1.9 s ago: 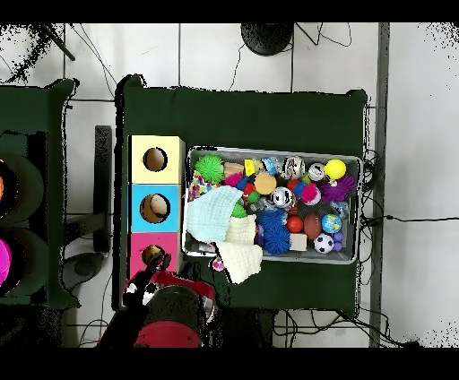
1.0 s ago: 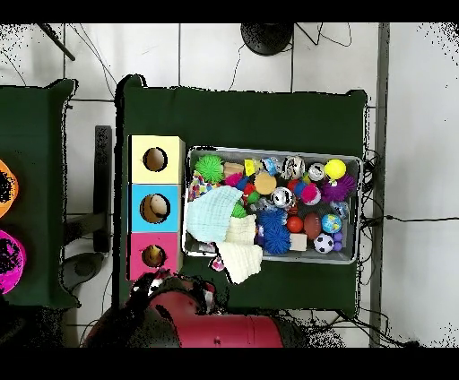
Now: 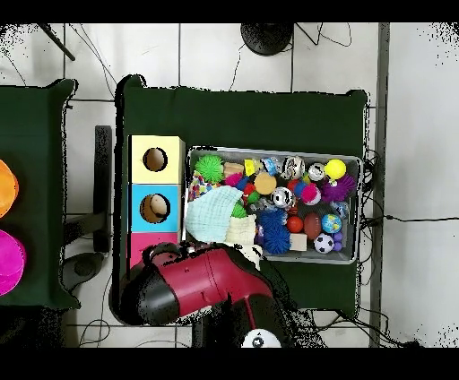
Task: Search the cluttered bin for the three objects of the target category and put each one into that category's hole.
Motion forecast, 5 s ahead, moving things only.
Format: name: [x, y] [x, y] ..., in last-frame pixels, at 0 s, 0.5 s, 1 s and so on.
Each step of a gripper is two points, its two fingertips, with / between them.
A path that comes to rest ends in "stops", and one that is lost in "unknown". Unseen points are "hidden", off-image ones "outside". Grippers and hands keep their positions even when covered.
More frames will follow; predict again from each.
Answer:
gripper: [171, 243]/[187, 241] [172, 245]/[187, 242] [181, 250]/[196, 248] [183, 237]/[198, 235] [183, 220]/[198, 218] [194, 211]/[208, 210] [199, 209]/[213, 209] [211, 200]/[226, 201] [234, 192]/[250, 195] [278, 196]/[294, 202] [301, 218]/[316, 225]

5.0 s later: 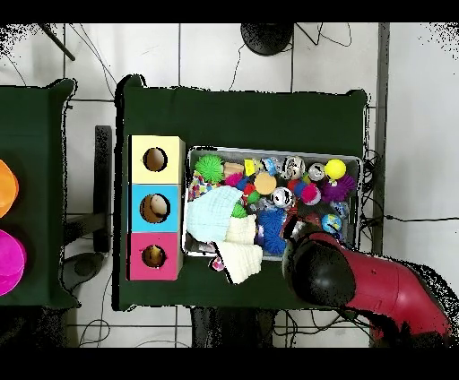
gripper: [301, 219]/[316, 225] [295, 239]/[310, 244] [289, 245]/[304, 248] [268, 238]/[283, 240] [233, 228]/[247, 229] [211, 219]/[226, 219] [209, 216]/[224, 216] [219, 212]/[233, 212] [226, 211]/[240, 211] [224, 216]/[237, 216] [222, 224]/[235, 224]

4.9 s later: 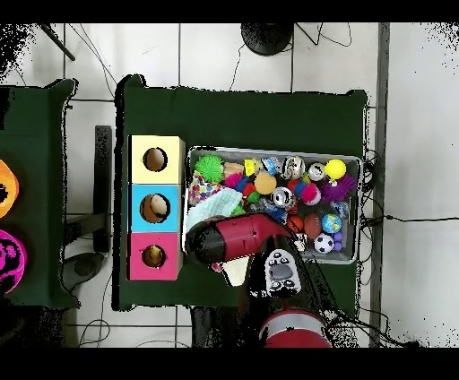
light blue cloth: [213, 216] [214, 216] [214, 216] [216, 215] [223, 212] [233, 207] [247, 202] [266, 198] [294, 194] stops
cream cloth: [237, 250] [237, 251] [237, 251] [239, 250] [248, 246] [268, 236] [283, 228] [297, 223] [316, 222] stops
green spiky ball: [234, 216] [234, 216] [234, 217] [237, 215] [248, 206] [263, 198] [277, 193] [298, 189] [327, 186] stops
crumpled polka-dot cloth: [217, 257] [217, 257] [217, 257] [217, 257] [223, 252] [234, 245] [237, 242] stops
gripper: [222, 223]/[236, 223] [222, 226]/[235, 225] [229, 225]/[231, 225] [231, 224]/[232, 224] [243, 217]/[244, 217] [261, 203]/[262, 203] [277, 198]/[278, 198] [294, 195]/[295, 195] [320, 197]/[321, 197] [330, 195]/[331, 195] [325, 197]/[326, 197]

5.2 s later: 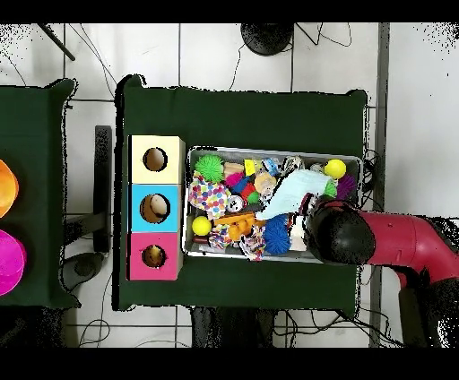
light blue cloth: [293, 194] [285, 196] [280, 196] [273, 194] stops
cream cloth: [316, 222] [308, 220] [303, 217] [300, 215] stops
green spiky ball: [326, 189] [313, 194] [303, 192] [294, 185] stops
gripper: [322, 198]/[323, 199] [308, 203]/[309, 203] [301, 204]/[302, 204] [292, 202]/[308, 204] [289, 200]/[305, 202] [278, 198]/[295, 199] [239, 206]/[255, 206] [206, 227]/[221, 227] [200, 236]/[214, 237] [207, 244]/[220, 245] [214, 243]/[227, 244]

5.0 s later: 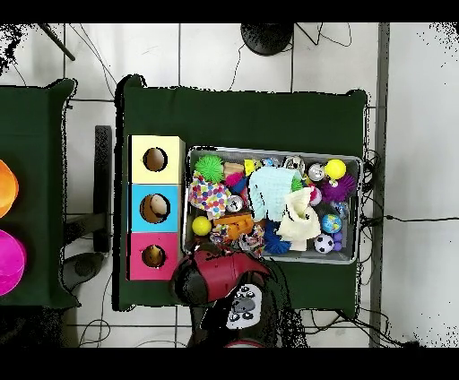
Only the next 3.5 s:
orange toy brick: [239, 227] [239, 226] [239, 224] [239, 222] [240, 222] [243, 218] [244, 219] hidden
gripper: [214, 243]/[227, 244] [218, 236]/[231, 238] [219, 236]/[232, 238] [227, 235]/[229, 235] [230, 235]/[230, 235] [232, 229]/[232, 229] [234, 218]/[234, 218] [243, 200]/[243, 200]

